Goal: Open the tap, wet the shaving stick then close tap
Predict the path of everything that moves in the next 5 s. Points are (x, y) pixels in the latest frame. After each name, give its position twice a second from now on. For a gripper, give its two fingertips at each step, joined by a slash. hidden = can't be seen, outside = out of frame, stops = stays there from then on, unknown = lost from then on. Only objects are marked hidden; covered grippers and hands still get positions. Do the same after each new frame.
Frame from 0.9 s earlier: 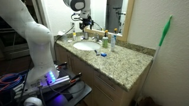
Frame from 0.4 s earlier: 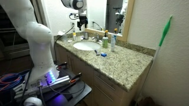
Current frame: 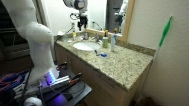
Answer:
gripper: (81, 30)/(85, 28) (83, 24)/(85, 23) (84, 28)/(86, 27) (91, 30)/(90, 29) (93, 31)/(90, 29) (95, 31)/(92, 29) (96, 35)/(93, 34) (98, 34)/(94, 32) (98, 34)/(94, 32) (97, 34)/(94, 33) (96, 34)/(94, 34)

